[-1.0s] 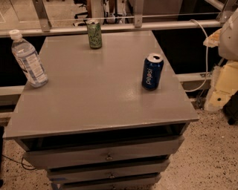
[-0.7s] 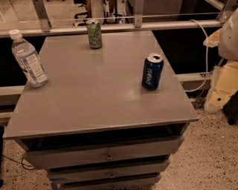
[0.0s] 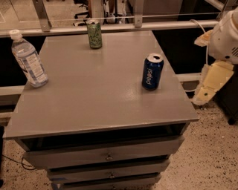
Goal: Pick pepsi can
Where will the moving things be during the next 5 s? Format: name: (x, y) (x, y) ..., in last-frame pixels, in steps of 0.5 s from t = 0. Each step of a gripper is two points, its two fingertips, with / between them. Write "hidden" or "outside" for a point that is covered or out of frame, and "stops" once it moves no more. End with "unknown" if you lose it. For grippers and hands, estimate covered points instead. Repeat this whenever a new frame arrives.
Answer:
blue Pepsi can: (152, 72) (152, 72) (152, 72) (151, 72) (147, 72) (132, 75) (112, 83) (109, 85) (108, 85) (109, 83) (109, 82)
robot gripper: (197, 102)/(196, 42) (183, 99)/(185, 46) (170, 96)/(175, 51) (157, 95)/(164, 56) (144, 98)/(152, 60) (131, 99)/(135, 61) (119, 101)/(120, 60) (111, 105)/(111, 63) (106, 106)/(106, 63) (107, 105)/(106, 62) (108, 104)/(106, 61)

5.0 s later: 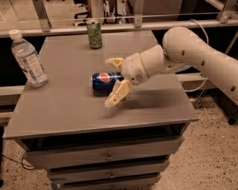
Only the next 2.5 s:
robot gripper: (108, 104)/(106, 61) (108, 103)/(106, 60) (110, 98)/(107, 56) (114, 86)/(108, 43) (126, 83)/(118, 38) (135, 81)/(126, 37)

